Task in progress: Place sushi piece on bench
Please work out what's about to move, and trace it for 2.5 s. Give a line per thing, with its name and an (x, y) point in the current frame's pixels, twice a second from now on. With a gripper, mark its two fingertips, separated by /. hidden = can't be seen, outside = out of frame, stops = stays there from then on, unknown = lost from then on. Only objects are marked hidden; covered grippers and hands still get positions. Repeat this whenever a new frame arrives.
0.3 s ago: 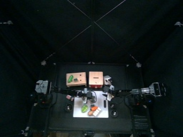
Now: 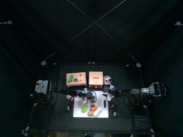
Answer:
dark sushi piece: (93, 98) (89, 92) (85, 86) (81, 81) (80, 80) (80, 81)
robot's left gripper: (93, 95)/(93, 99) (89, 91)/(89, 95) (83, 83)/(83, 88) (80, 79)/(81, 83) stops

